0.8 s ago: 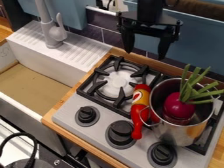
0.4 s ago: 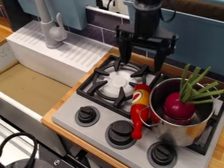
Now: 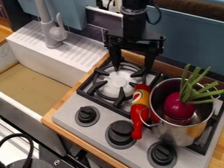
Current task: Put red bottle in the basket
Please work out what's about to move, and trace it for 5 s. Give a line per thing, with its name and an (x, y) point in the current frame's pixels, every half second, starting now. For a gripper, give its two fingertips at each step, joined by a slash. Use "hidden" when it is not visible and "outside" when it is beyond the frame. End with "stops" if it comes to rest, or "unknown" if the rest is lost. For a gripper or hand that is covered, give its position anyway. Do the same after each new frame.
red bottle with yellow label: (140, 108) (140, 108) (140, 108) (140, 108) (140, 109) (139, 111) (134, 113) (129, 107) (118, 83) (134, 69) (155, 62)
black robot gripper: (117, 69)/(147, 74) (119, 77)/(150, 81) (121, 86)/(153, 88) (123, 88)/(154, 90) (123, 93)/(153, 93) (122, 99)/(150, 99) (121, 99)/(145, 102) (119, 93)/(142, 98) (110, 69)/(131, 74) (124, 52)/(147, 56) (142, 44)/(167, 47)

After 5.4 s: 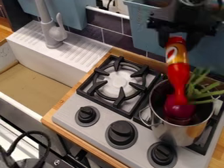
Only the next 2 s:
red bottle with yellow label: (177, 68) (179, 75) (173, 83) (169, 85) (169, 85)
black robot gripper: (163, 47)/(189, 51) (165, 54)/(191, 58) (162, 59)/(192, 64) (161, 57)/(198, 64) (161, 57)/(198, 64)

